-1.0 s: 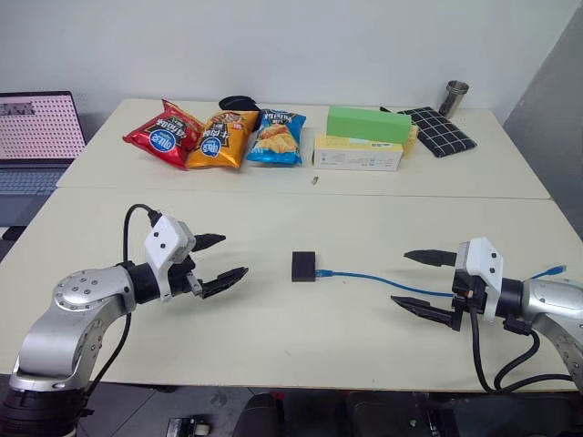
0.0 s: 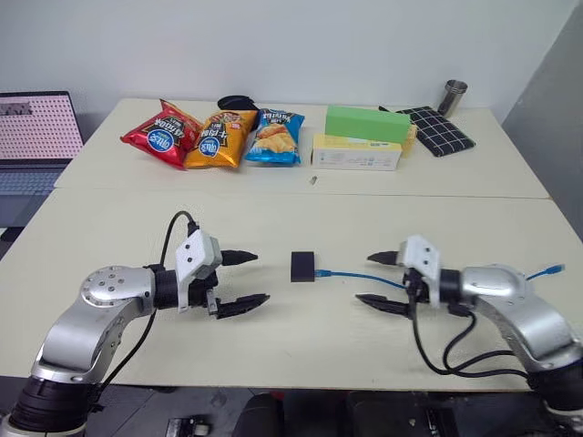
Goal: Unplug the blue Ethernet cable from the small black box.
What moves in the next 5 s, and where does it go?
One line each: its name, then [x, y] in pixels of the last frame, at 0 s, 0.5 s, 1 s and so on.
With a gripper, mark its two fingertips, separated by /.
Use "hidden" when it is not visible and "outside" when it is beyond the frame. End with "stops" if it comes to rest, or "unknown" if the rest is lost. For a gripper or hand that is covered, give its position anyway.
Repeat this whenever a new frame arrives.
small black box: [303, 267] [303, 267] [302, 261] [297, 252] [289, 250] [281, 249] [286, 255] [292, 261] [292, 265] [292, 267] [292, 269]
blue Ethernet cable: [442, 293] [441, 293] [439, 290] [434, 283] [428, 277] [423, 271] [426, 276] [429, 281] [430, 284] stops
left gripper: [258, 257]/[271, 296] [266, 264]/[273, 306] [265, 259]/[275, 294] [268, 250]/[281, 271] [276, 248]/[284, 262] [284, 246]/[288, 253] [289, 252]/[291, 261] [294, 258]/[294, 269] [295, 261]/[294, 272] [294, 264]/[293, 274] [295, 266]/[294, 277]
right gripper: [366, 259]/[355, 295] [329, 263]/[323, 289] [319, 262]/[320, 273] [316, 251]/[318, 259] [309, 248]/[311, 257] [302, 246]/[303, 256] [307, 252]/[307, 271] [313, 259]/[308, 283] [314, 262]/[310, 283] [313, 266]/[311, 282] [312, 269]/[309, 286]

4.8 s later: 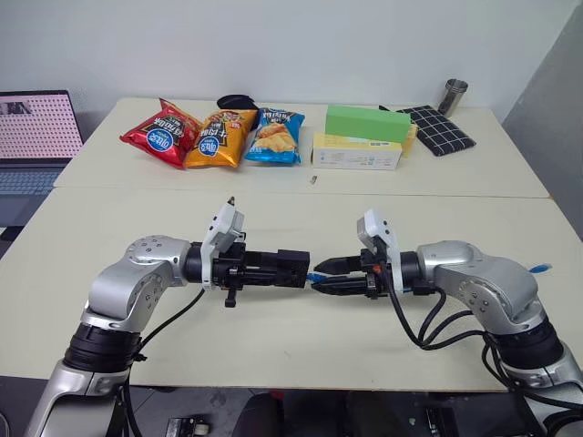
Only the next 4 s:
small black box: [291, 269] [293, 270] [294, 271] [287, 273] [285, 259] [264, 229] [252, 215] stops
blue Ethernet cable: [429, 289] [430, 290] [430, 290] [457, 287] [476, 280] stops
left gripper: [294, 266]/[293, 276] [296, 267]/[295, 278] [297, 268]/[295, 278] [289, 270]/[288, 280] [287, 257]/[288, 267] [264, 225]/[271, 233] [245, 214]/[261, 225] [232, 228]/[252, 244] [224, 229]/[243, 249]
right gripper: [313, 269]/[311, 285] [311, 269]/[307, 287] [311, 275]/[309, 283] [343, 258]/[342, 264] [377, 224]/[374, 228] [346, 207]/[336, 233] [326, 201]/[311, 238] [356, 211]/[339, 243] [394, 216]/[373, 246]

